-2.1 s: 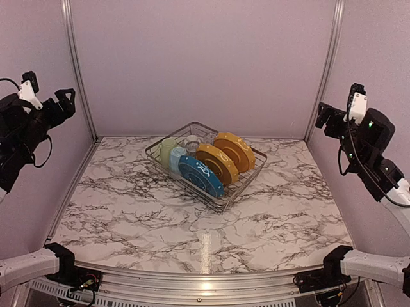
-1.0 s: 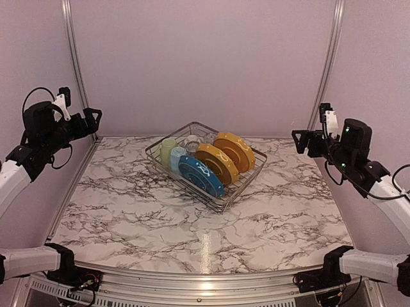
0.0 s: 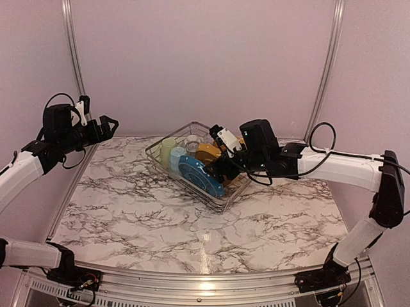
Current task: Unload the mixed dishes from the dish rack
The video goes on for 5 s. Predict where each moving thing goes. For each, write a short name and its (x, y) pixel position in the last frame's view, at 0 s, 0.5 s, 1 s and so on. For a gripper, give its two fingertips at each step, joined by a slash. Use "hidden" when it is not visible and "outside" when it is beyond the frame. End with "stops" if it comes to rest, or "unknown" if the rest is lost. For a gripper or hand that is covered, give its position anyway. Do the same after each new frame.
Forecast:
blue dotted plate: (201, 177) (201, 177) (201, 177) (201, 177) (201, 177) (202, 177) (204, 175) (204, 171) (210, 151) (239, 129) (296, 161)
robot's left gripper: (98, 130)/(118, 123) (99, 131)/(118, 124) (100, 132)/(119, 125) (100, 132)/(119, 126) (100, 132)/(119, 126) (101, 133)/(121, 127) (103, 135)/(122, 128) (105, 136)/(124, 129) (107, 136)/(125, 129) (110, 136)/(129, 130) (116, 100)/(137, 94)
robot's right gripper: (203, 170)/(220, 156) (198, 178)/(212, 165) (195, 179)/(206, 168) (195, 175)/(201, 168) (194, 176)/(198, 172) (194, 175)/(198, 171) (197, 172)/(200, 169) (197, 170)/(201, 167) (194, 148)/(198, 145) (231, 121)/(235, 119) (288, 155)/(294, 153)

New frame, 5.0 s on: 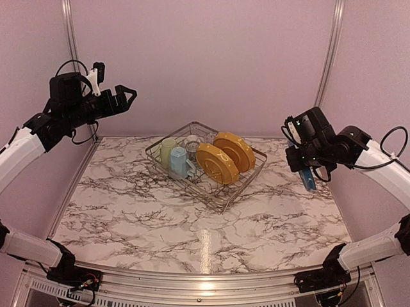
blue dotted plate: (302, 164) (312, 188) (313, 195) (310, 197) (305, 200) stops
robot's left gripper: (115, 100)/(136, 94) (104, 114)/(128, 111) (102, 111)/(126, 107) (105, 112)/(128, 109) (106, 113)/(129, 109) (108, 114)/(131, 111) (111, 117)/(133, 114) (111, 118)/(134, 114) stops
robot's right gripper: (291, 157)/(296, 155) (302, 179)/(307, 177) (300, 190)/(304, 188) (293, 192)/(300, 189) (280, 195)/(292, 191) (281, 173)/(294, 171) (248, 158)/(262, 152) (217, 160)/(229, 154) (211, 164)/(219, 158) stops

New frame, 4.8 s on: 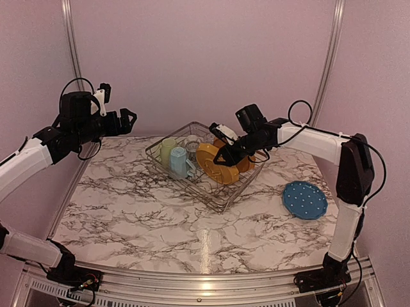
yellow dotted plate: (217, 164) (217, 164) (217, 164) (217, 164) (217, 163) (220, 159) (223, 151) (223, 137) (257, 113) (298, 132) (312, 173)
robot's right gripper: (214, 163)/(219, 159) (213, 164)/(217, 161) (212, 164)/(214, 161) (212, 164)/(215, 161) (212, 161)/(215, 159) (214, 155)/(217, 153) (220, 145)/(223, 144) (224, 125)/(226, 126) (260, 101)/(262, 103) (300, 115)/(304, 116) (304, 167)/(309, 167)

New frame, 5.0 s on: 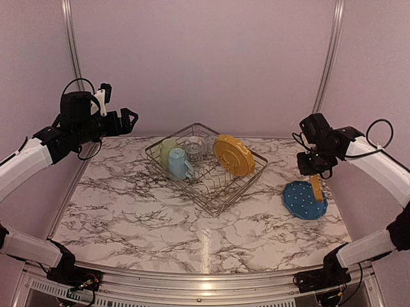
yellow dotted plate: (313, 177) (310, 193) (310, 195) stops
robot's right gripper: (304, 168)/(309, 167) (298, 185)/(303, 183) (298, 188)/(302, 186) (297, 192)/(301, 189) (288, 198)/(296, 194) (283, 199)/(298, 193) (277, 196)/(290, 192) (285, 196)/(286, 195) (285, 191)/(286, 191) (279, 191)/(292, 189) (280, 202)/(292, 197)

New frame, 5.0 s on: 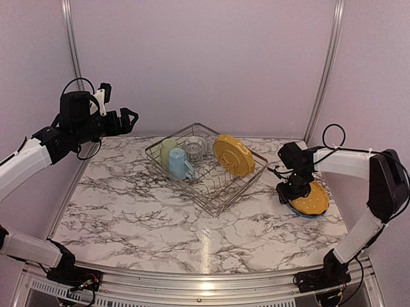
robot's right gripper: (281, 202)/(292, 197) (289, 201)/(291, 200) (289, 196)/(290, 195) (283, 197)/(292, 193) (283, 159)/(296, 158) (243, 152)/(255, 149) (240, 149)/(246, 147) (242, 154)/(245, 153) (240, 152)/(240, 152) (239, 151)/(239, 151) (238, 145)/(238, 146)

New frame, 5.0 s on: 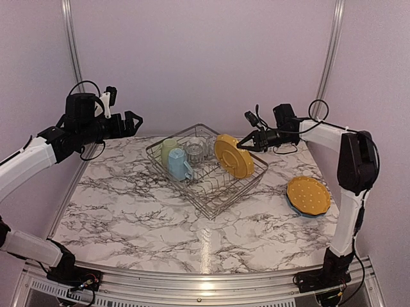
yellow dotted plate: (234, 156) (235, 155) (236, 153) (236, 150) (238, 143) (243, 137) (268, 137) (293, 137) (309, 172) (315, 183) (315, 191)
robot's right gripper: (238, 146)/(238, 146) (237, 141)/(237, 142) (236, 136)/(236, 136) (238, 134)/(238, 134) (237, 127)/(237, 127) (241, 120)/(241, 121) (255, 104)/(255, 105) (290, 116)/(291, 117) (301, 156)/(302, 156) (301, 169)/(301, 169) (298, 181)/(298, 181)

